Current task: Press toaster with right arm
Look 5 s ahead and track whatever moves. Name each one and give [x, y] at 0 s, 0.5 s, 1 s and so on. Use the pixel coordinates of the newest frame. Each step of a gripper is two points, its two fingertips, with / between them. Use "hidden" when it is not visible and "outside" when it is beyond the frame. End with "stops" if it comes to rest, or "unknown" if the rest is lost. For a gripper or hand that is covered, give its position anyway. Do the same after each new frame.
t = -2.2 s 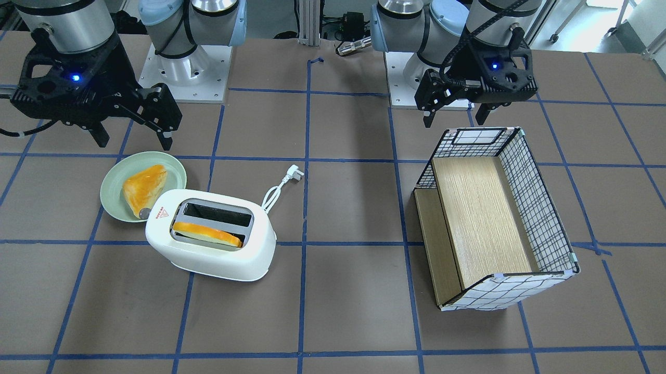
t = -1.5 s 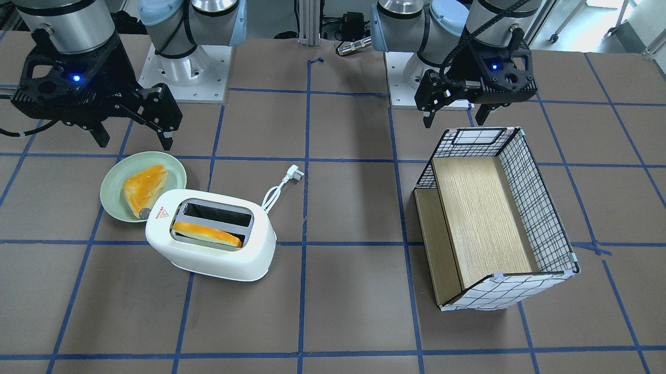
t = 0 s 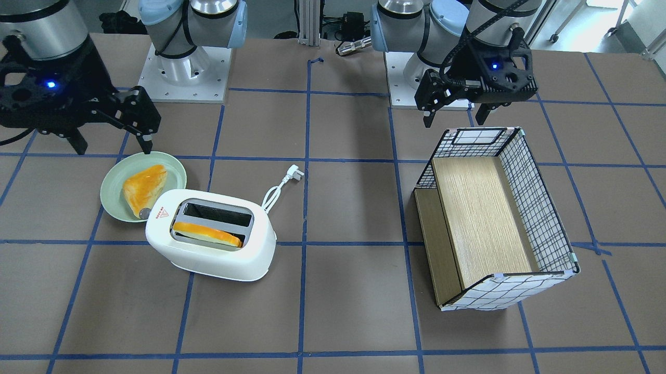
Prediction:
robot's right gripper: [148, 150]/[88, 150] [80, 179]/[39, 183] [74, 211]/[65, 212] [113, 217]/[109, 218] [124, 213]/[124, 213] [142, 211]/[142, 212] [142, 210]/[142, 210] [145, 208]/[145, 208] stops

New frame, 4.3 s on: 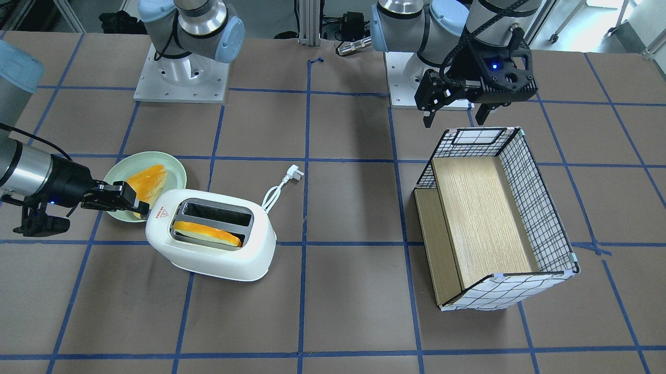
robot's right gripper: [147, 209]/[147, 209] [149, 211]/[149, 211] [150, 213]/[150, 213] [157, 213]/[157, 213] [160, 213]/[160, 213] [158, 214]/[158, 214] [138, 207]/[137, 207] [92, 194]/[88, 193] [62, 159]/[45, 158] [68, 129]/[20, 125] [142, 131]/[84, 126]

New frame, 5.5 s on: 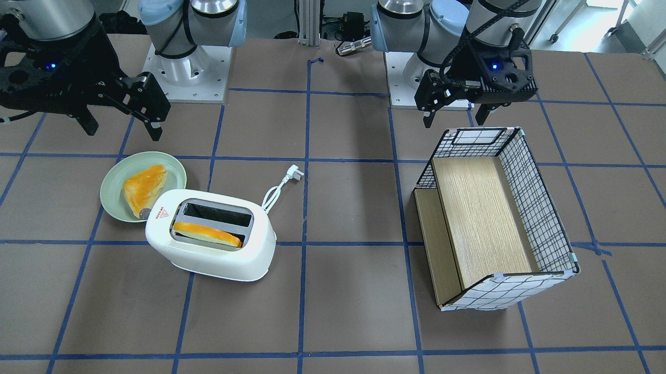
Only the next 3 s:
robot's right gripper: [155, 137]/[95, 132] [164, 140]/[106, 134] [178, 144]/[120, 139] [177, 147]/[120, 142] [176, 157]/[120, 151] [174, 154]/[117, 148] [186, 148]/[131, 146]

